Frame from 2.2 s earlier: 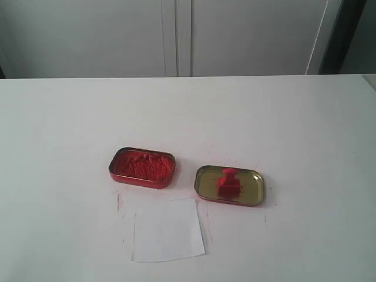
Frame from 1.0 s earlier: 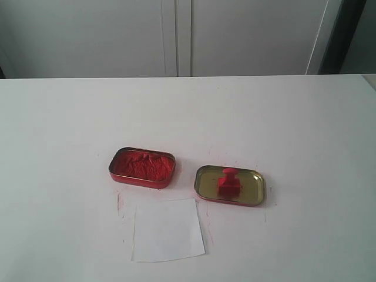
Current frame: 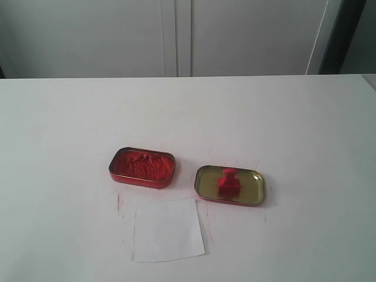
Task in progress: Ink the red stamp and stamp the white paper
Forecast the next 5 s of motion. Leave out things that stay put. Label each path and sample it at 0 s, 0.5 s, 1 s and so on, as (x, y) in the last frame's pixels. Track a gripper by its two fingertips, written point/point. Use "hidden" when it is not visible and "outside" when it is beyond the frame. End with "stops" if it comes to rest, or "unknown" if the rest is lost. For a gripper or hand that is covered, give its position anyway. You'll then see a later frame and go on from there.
robot's right gripper: outside outside outside outside outside outside (370, 167)/(370, 167) (350, 146)/(350, 146) (296, 140)/(296, 140) (253, 141)/(253, 141) (229, 159)/(229, 159)

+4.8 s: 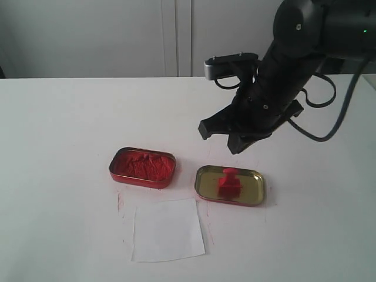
red stamp: (229, 182) (229, 182) (229, 182) (229, 182) (229, 182) (229, 183) (229, 184) (229, 184) (224, 161) (209, 141) (190, 141)
robot's right gripper: (232, 151)/(232, 151) (226, 156)/(226, 156) (223, 157)/(224, 148) (231, 168)/(228, 153) (230, 180)/(228, 165) (227, 189)/(226, 174) (226, 184)/(226, 179) (226, 184)/(226, 179) (224, 165)/(226, 160) (203, 139)/(207, 135) (188, 137)/(192, 134)

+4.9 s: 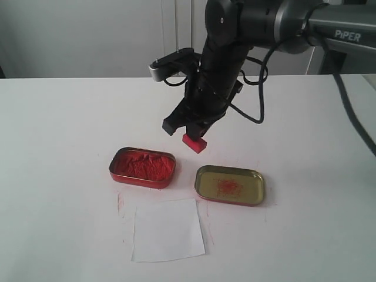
red stamp: (195, 140) (168, 146) (153, 153) (154, 159) (154, 164) (154, 166) (154, 166) (155, 167) (158, 165) (159, 160) (160, 158)
red ink tin: (142, 168) (142, 168) (142, 168) (142, 168) (142, 168) (142, 168) (142, 168) (143, 169) (146, 168) (148, 163) (149, 163)
robot's right gripper: (191, 138)/(195, 135) (157, 140)/(162, 137) (151, 152)/(156, 149) (152, 154)/(157, 152) (152, 163)/(157, 161) (156, 172)/(161, 169) (156, 172)/(161, 169) (154, 165)/(159, 163) (157, 166)/(162, 164) (157, 156)/(163, 154) (157, 155)/(163, 153)

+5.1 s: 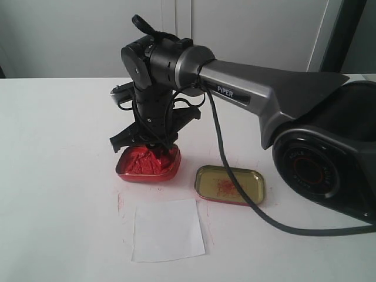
red stamp: (160, 157) (159, 154) (158, 151) (152, 148) (149, 150) (159, 165) (170, 180) (172, 195) (173, 209) (172, 221) (166, 222)
robot's right gripper: (158, 155)/(163, 152) (157, 149)/(163, 147) (160, 151)/(166, 149) (147, 145)/(153, 143) (134, 145)/(140, 143) (141, 159)/(148, 157) (164, 174)/(170, 171) (181, 197)/(188, 194) (175, 216)/(181, 212) (167, 215)/(173, 211) (159, 214)/(166, 211)

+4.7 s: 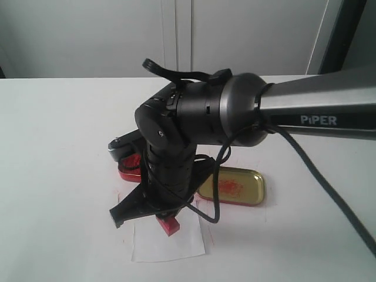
red stamp: (168, 221) (165, 222) (163, 224) (163, 226) (164, 228) (164, 229) (164, 229) (164, 229) (164, 229) (164, 229) (165, 225)
robot's right gripper: (164, 216)/(170, 213) (160, 217)/(167, 213) (157, 219)/(164, 215) (159, 219)/(165, 216) (163, 231)/(169, 227) (163, 234)/(169, 231) (164, 234)/(170, 231) (164, 234)/(170, 231) (163, 232)/(169, 229) (163, 229)/(170, 226) (162, 222)/(168, 219)

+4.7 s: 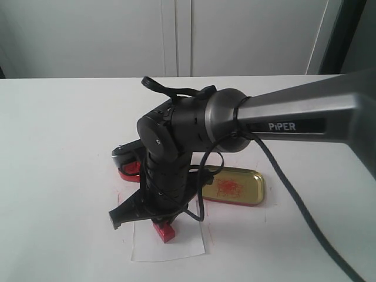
red stamp: (164, 229) (165, 224) (167, 219) (167, 215) (165, 212) (147, 205) (121, 197) (103, 202) (96, 204) (100, 207) (105, 216)
robot's right gripper: (163, 228)/(169, 225) (162, 220)/(168, 217) (162, 214)/(169, 211) (162, 208)/(168, 205) (161, 206)/(168, 203) (144, 203)/(151, 201) (117, 193)/(124, 193) (93, 194)/(100, 194) (92, 200)/(98, 202) (95, 202)/(101, 204) (100, 211)/(106, 212)

